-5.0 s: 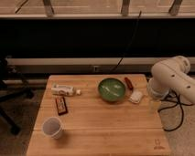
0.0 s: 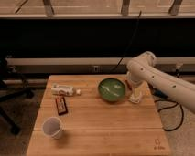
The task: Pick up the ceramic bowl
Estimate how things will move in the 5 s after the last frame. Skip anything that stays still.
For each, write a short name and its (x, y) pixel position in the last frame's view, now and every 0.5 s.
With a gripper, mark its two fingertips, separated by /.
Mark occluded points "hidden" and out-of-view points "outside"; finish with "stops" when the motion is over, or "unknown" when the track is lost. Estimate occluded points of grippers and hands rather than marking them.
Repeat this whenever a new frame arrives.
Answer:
robot's right gripper: (135, 97)/(124, 81) (134, 97)/(122, 81) (133, 97)/(121, 81) (133, 96)/(121, 81) (132, 96)/(120, 82) (132, 96)/(119, 82) (128, 103)/(114, 89) (125, 105)/(112, 93) (120, 104)/(115, 100) (119, 103)/(118, 102) (118, 100)/(117, 99)

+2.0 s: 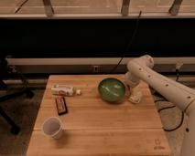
green ceramic bowl: (112, 90) (112, 90) (112, 90) (112, 90) (111, 90) (111, 90) (110, 90) (107, 89) (106, 89) (105, 88) (105, 88)
robot's right gripper: (132, 96)/(120, 82) (132, 96)/(119, 82) (128, 103)/(114, 89) (125, 105)/(112, 93) (120, 104)/(115, 100) (119, 103)/(118, 102) (118, 100)/(117, 99) (117, 97)/(116, 96) (116, 96)/(115, 95) stops

